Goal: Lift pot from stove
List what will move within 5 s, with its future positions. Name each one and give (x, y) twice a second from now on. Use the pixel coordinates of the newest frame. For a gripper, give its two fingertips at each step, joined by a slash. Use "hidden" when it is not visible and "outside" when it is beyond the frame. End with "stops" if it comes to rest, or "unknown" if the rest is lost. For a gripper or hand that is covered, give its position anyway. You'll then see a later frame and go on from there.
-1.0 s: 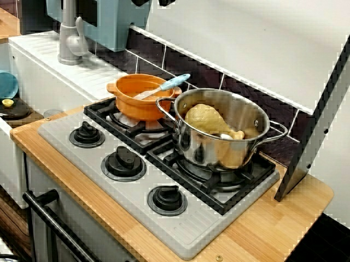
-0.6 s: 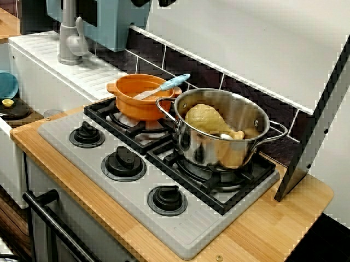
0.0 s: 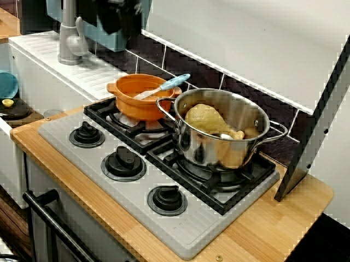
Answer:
orange pot: (144, 97) (144, 97) (144, 97) (144, 97) (144, 97) (144, 97) (143, 96) (142, 93) (143, 92) (146, 83) (150, 70)
spatula with blue handle: (162, 87) (162, 87) (162, 87) (162, 87) (162, 87) (162, 87) (161, 86) (159, 83) (159, 82) (162, 72) (165, 58)
black robot gripper: (109, 33)/(131, 38) (100, 59)/(122, 67) (109, 72)/(131, 79) (118, 73)/(140, 81) (118, 76)/(139, 86) (118, 82)/(138, 93) (116, 83)/(134, 94) (118, 83)/(128, 90) (120, 83)/(128, 88) (123, 75)/(131, 79) (128, 60)/(135, 64)

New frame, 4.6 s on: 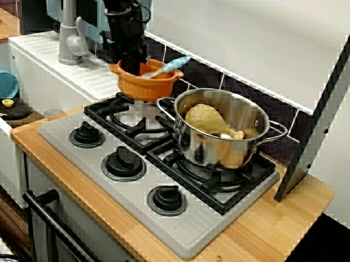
orange pot: (147, 80) (151, 67) (156, 55) (161, 46) (168, 38) (175, 21) (178, 14) (179, 10) stops
spatula with blue handle: (163, 69) (166, 55) (168, 43) (171, 33) (176, 23) (182, 6) hidden hidden hidden hidden hidden
black robot gripper: (124, 72)/(132, 76) (129, 57)/(136, 61) (134, 44)/(141, 47) (138, 35)/(146, 37) (144, 26)/(151, 28) (147, 20)/(155, 18) (149, 15)/(157, 12) (150, 11)/(158, 8) stops

